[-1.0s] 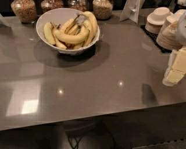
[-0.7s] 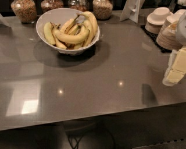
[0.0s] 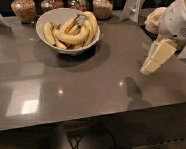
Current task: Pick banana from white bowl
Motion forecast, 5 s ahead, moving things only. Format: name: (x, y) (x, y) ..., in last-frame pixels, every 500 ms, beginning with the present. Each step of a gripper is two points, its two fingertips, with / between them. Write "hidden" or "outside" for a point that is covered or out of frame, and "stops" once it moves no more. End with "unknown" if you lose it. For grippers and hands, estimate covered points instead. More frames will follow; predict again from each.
robot gripper: (144, 72)/(146, 23) (126, 62)/(130, 15) (112, 57)/(113, 9) (100, 54)/(98, 6) (94, 52)/(89, 4) (91, 49)/(83, 5) (90, 42)/(80, 8) (84, 36)/(78, 22) (81, 36)/(78, 23) (78, 41)/(74, 27) (76, 44)/(72, 31)

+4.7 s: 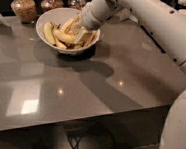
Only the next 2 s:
robot gripper: (76, 43)/(73, 29) (75, 44)/(71, 31) (75, 46)/(71, 33) (75, 45)/(71, 34) (75, 42)/(71, 31)

